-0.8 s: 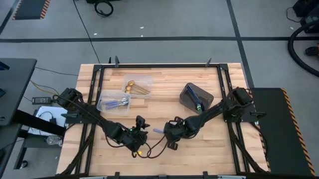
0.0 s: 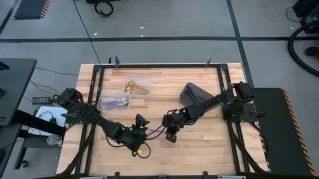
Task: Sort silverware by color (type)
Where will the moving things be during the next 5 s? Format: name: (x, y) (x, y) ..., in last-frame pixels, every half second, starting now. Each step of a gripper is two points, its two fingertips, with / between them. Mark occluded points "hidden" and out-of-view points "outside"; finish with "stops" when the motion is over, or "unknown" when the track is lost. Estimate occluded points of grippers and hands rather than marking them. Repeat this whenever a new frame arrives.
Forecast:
purple-handled silver spoon: (163, 132) (160, 129) (159, 128) (158, 127) (156, 127) (145, 118) (128, 107) (116, 102) stops
robot's left gripper: (149, 122)/(148, 128) (151, 122)/(149, 129) (153, 122)/(151, 127) (154, 123)/(153, 124) (154, 123)/(153, 125) (144, 117)/(144, 119) (124, 106)/(125, 108) (114, 104)/(115, 105) (112, 105)/(113, 106) (112, 103)/(115, 107) (123, 106)/(125, 111)
robot's right gripper: (166, 133)/(166, 133) (163, 130)/(163, 130) (160, 129)/(160, 129) (159, 128)/(159, 128) (157, 130)/(158, 127) (165, 121)/(166, 116) (167, 128)/(168, 123) stops

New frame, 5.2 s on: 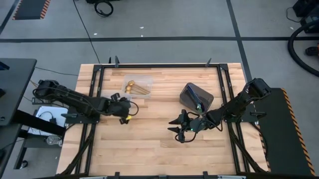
robot's left gripper: (126, 105)/(128, 110) (131, 102)/(133, 107) (134, 103)/(135, 108) (126, 102)/(126, 107) (123, 102)/(123, 106) (122, 105)/(122, 107) stops
robot's right gripper: (168, 128)/(169, 123) (169, 130)/(169, 124) (175, 120)/(175, 114) (192, 99)/(191, 95) (205, 92)/(205, 88) (202, 92)/(202, 88) (199, 95)/(200, 92) stops

